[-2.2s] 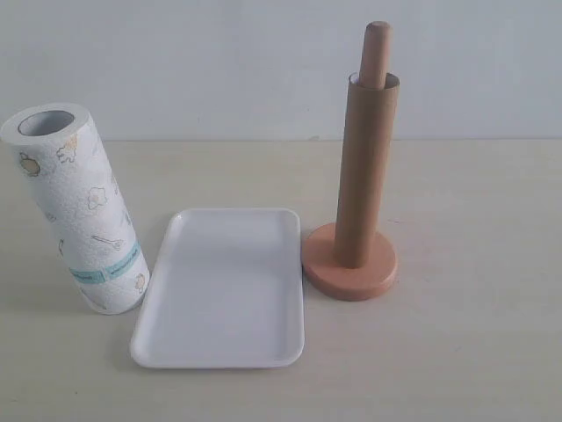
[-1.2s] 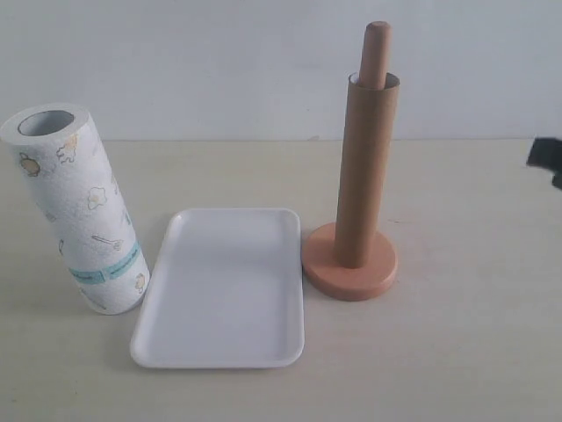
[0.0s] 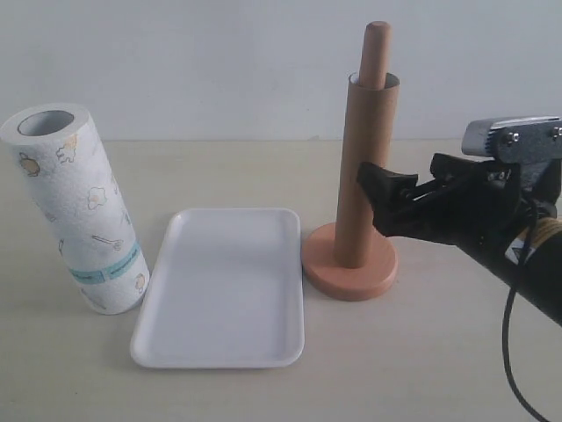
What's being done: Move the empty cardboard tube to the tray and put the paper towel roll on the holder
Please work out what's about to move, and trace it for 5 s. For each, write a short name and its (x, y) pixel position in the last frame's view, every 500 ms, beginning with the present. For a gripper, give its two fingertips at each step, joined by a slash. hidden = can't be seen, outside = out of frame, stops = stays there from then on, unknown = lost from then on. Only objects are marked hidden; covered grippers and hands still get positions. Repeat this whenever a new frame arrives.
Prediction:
brown cardboard tube: (364, 172) (364, 172) (365, 168) (366, 162) hidden hidden (192, 22) (186, 112) (198, 170) (214, 211) (225, 243)
robot's right gripper: (363, 170)/(427, 162) (327, 179)/(399, 169) (334, 182)/(377, 176) (335, 151)/(377, 145) outside outside outside (131, 101)/(204, 100) (179, 192)/(237, 190) (187, 238)/(239, 238) (194, 234)/(240, 235)

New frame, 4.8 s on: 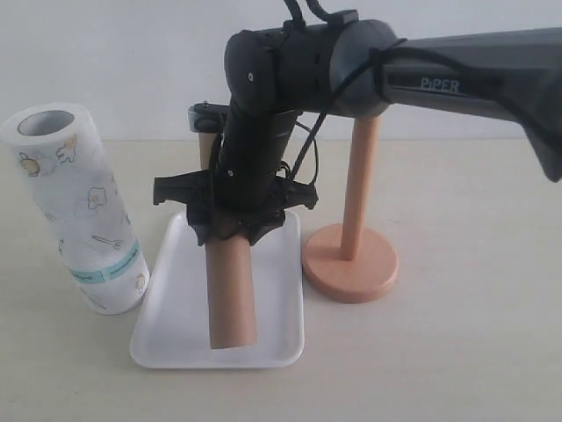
brown cardboard tube: (224, 236) (227, 252) (228, 260) (230, 268) (231, 274) stops
robot's right gripper: (196, 239)/(244, 239) (200, 249)/(244, 249) (203, 261)/(245, 260) (204, 267)/(246, 268) (195, 268)/(257, 267) (154, 141)/(234, 155) (280, 17)/(288, 18) outside (528, 296)/(529, 296) (527, 292)/(527, 292) outside

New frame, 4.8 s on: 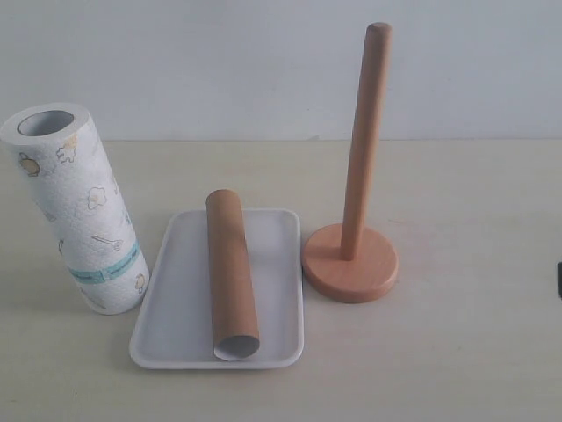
robot's right gripper: (555, 275)/(555, 275) outside outside outside outside outside stops

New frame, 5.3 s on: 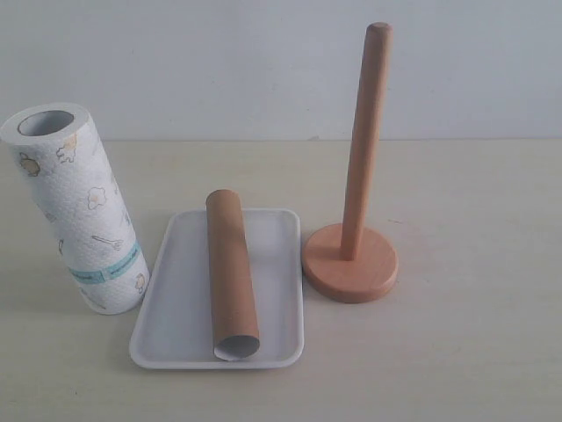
white printed paper towel roll: (81, 208) (81, 208) (81, 208) (81, 208) (81, 208) (82, 207) (85, 203) (86, 200) (81, 184) (57, 97) (46, 7)
robot's left gripper: outside outside outside (12, 240)/(20, 240) (13, 228)/(90, 243) (40, 209)/(112, 225) (61, 197)/(129, 216) (65, 187)/(128, 204) (63, 179)/(118, 194) (21, 87)/(83, 97) outside

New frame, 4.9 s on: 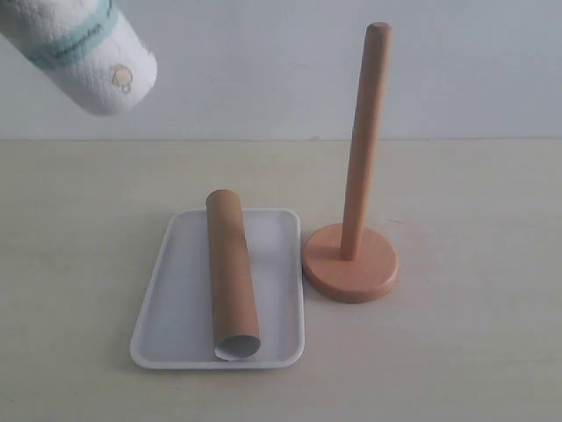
white printed paper towel roll: (46, 7) hidden hidden (306, 0) (350, 0) (364, 4) (367, 28) (363, 79) (367, 133) (362, 161) (358, 175)
robot's left gripper: outside outside outside outside outside outside outside (339, 44)/(397, 63) (346, 117)/(396, 138) (350, 122)/(410, 146) (347, 107)/(409, 133)

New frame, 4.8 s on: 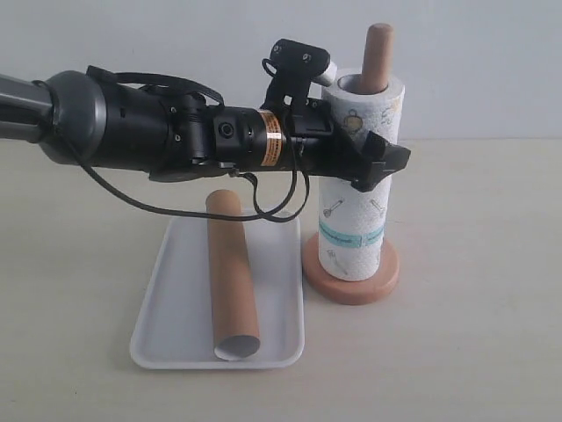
robot's left gripper: (346, 130)/(406, 157) (345, 19)/(420, 40) outside (350, 108)/(353, 110) (353, 291)/(355, 296) (314, 376)/(315, 382) (314, 375)/(315, 380) (243, 212)/(243, 212) outside outside outside

